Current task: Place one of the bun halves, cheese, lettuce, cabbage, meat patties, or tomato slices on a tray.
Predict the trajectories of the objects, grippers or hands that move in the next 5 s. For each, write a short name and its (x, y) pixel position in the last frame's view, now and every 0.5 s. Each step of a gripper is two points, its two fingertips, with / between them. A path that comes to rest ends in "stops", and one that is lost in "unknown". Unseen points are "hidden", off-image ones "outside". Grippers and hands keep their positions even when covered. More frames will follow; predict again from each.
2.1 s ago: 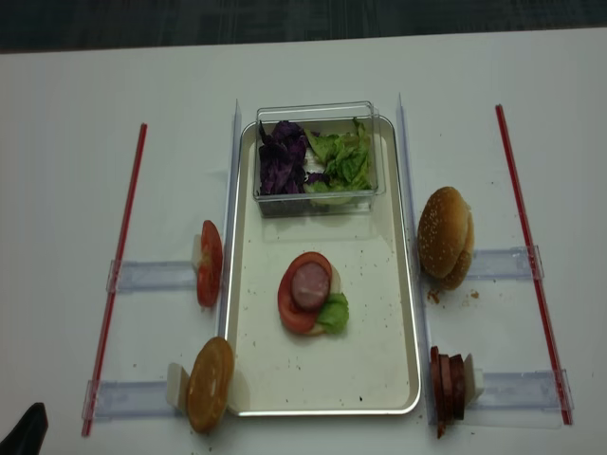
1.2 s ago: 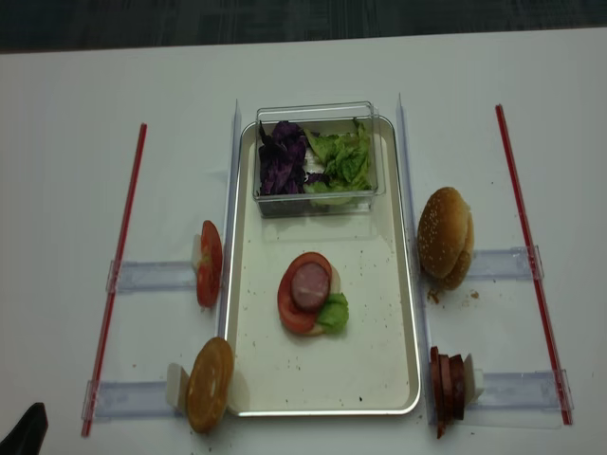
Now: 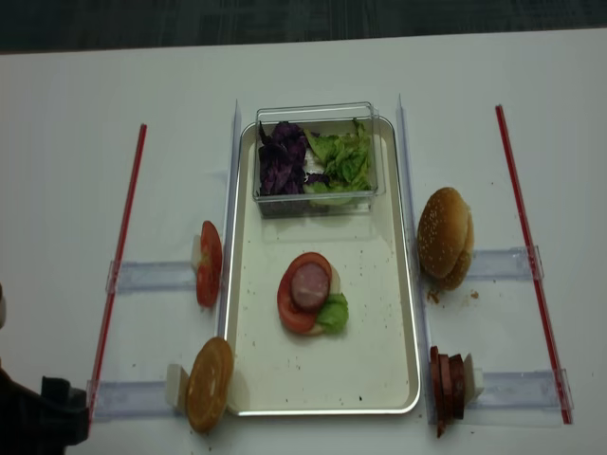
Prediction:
black robot gripper: (8, 402)/(82, 396) (8, 400)/(82, 395) (8, 404)/(82, 399) (21, 394)/(93, 391) (38, 326)/(103, 326) (60, 242)/(115, 243) (83, 178)/(133, 180) (89, 149)/(139, 153) (117, 136)/(166, 144) (188, 129)/(234, 144) (238, 139)/(280, 155)

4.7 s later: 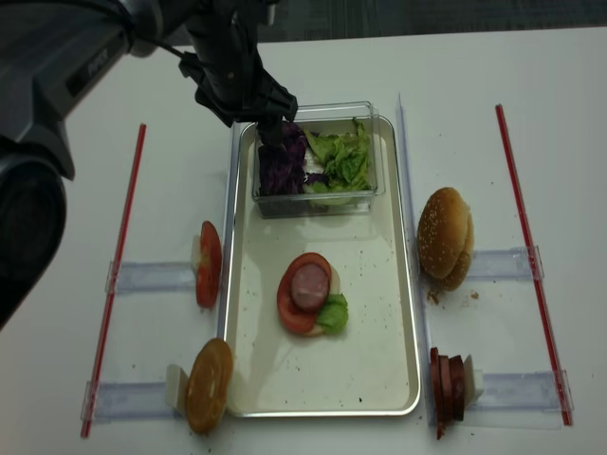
black robot gripper: (230, 126)/(273, 145) (245, 150)/(286, 164) (259, 173)/(298, 182) (265, 182)/(301, 189) (266, 181)/(298, 188) (267, 181)/(294, 186) (269, 179)/(290, 184) (272, 178)/(286, 182) (274, 176)/(283, 179) (273, 164)/(281, 167) (272, 153)/(279, 155)

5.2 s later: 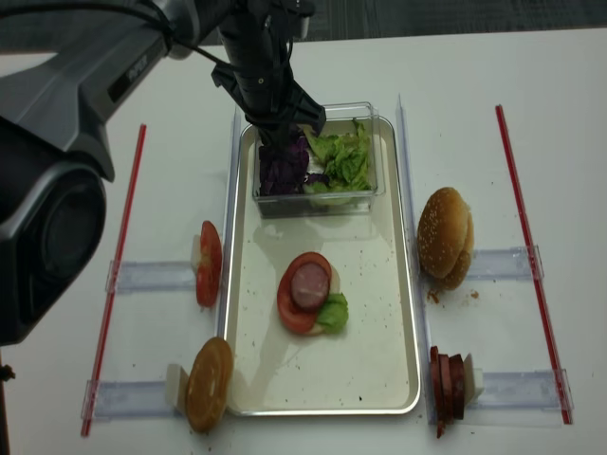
purple cabbage piece: (274, 152) (268, 175) (260, 202) (244, 252) (277, 272) hidden (301, 280) stops
black robot gripper: (271, 148)/(279, 151) (266, 175)/(273, 177) (259, 204)/(266, 207) (243, 258)/(250, 261) (277, 276)/(283, 279) (296, 294)/(303, 297) (298, 286)/(306, 289) (298, 284)/(306, 287) (299, 285)/(308, 288) (300, 286)/(309, 289) (295, 287)/(318, 294)

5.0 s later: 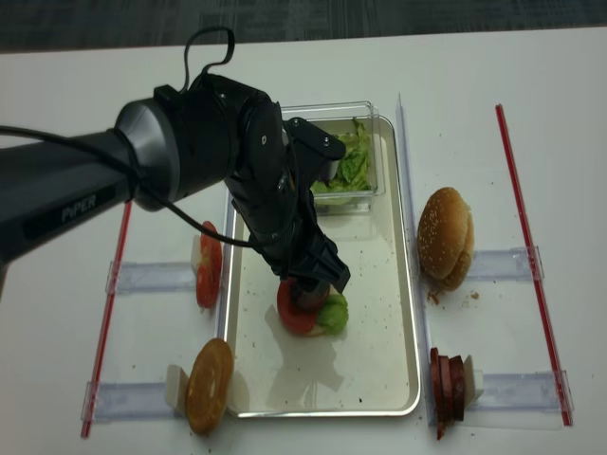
black robot gripper: (295, 287)/(318, 294) (307, 264)/(330, 273) (308, 234)/(332, 246) (186, 176)/(224, 187) (104, 156)/(148, 161) (63, 163)/(116, 163) (53, 189)/(122, 189) (46, 234)/(120, 234) (33, 280)/(112, 280) (7, 329)/(93, 327) (0, 347)/(72, 344)

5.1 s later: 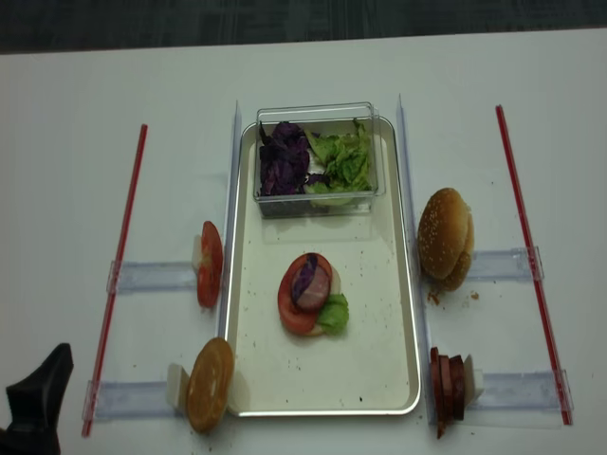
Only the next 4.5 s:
black robot gripper: (0, 349)/(66, 345) (0, 359)/(44, 356) (0, 380)/(46, 377) (0, 411)/(49, 408) (0, 412)/(50, 409) (0, 407)/(50, 404) stops

